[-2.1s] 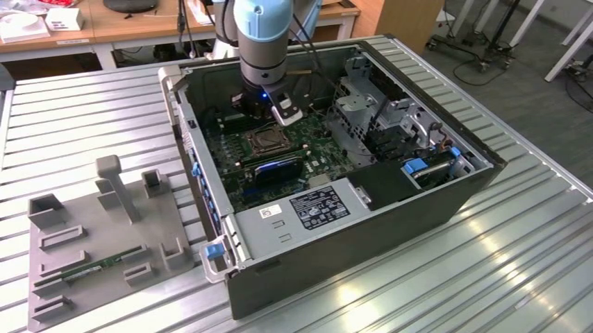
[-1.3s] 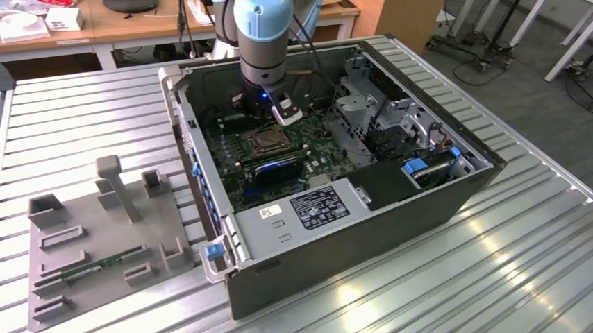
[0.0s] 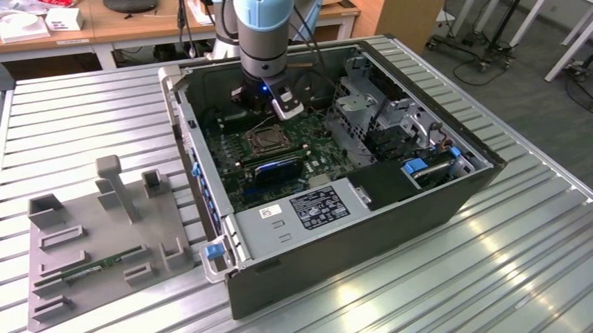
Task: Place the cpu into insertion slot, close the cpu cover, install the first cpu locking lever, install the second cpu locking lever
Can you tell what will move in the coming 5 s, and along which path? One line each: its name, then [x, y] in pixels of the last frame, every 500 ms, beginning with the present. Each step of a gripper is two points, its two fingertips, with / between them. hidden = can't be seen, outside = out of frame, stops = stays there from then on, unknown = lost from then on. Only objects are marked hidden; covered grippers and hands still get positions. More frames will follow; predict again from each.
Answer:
gripper: [263, 118]/[263, 118] [263, 118]/[263, 118] [262, 117]/[262, 117] [262, 115]/[262, 115] [262, 112]/[262, 112] [261, 111]/[261, 112] [260, 112]/[260, 112] [259, 112]/[259, 112] [259, 110]/[259, 110] stops

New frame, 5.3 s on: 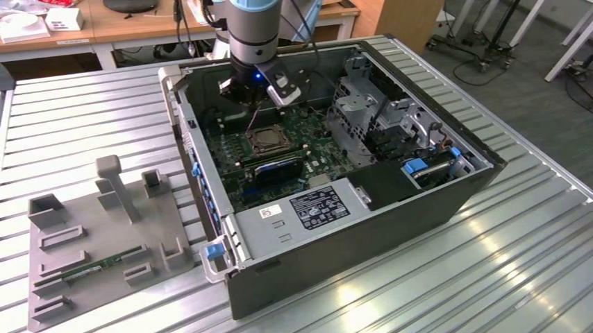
gripper: [252, 110]/[252, 110] [250, 111]/[250, 111] [252, 111]/[252, 111] [253, 111]/[252, 111] [256, 112]/[256, 112] [257, 113]/[257, 113] [259, 115]/[258, 115] [260, 115]/[260, 115] stops

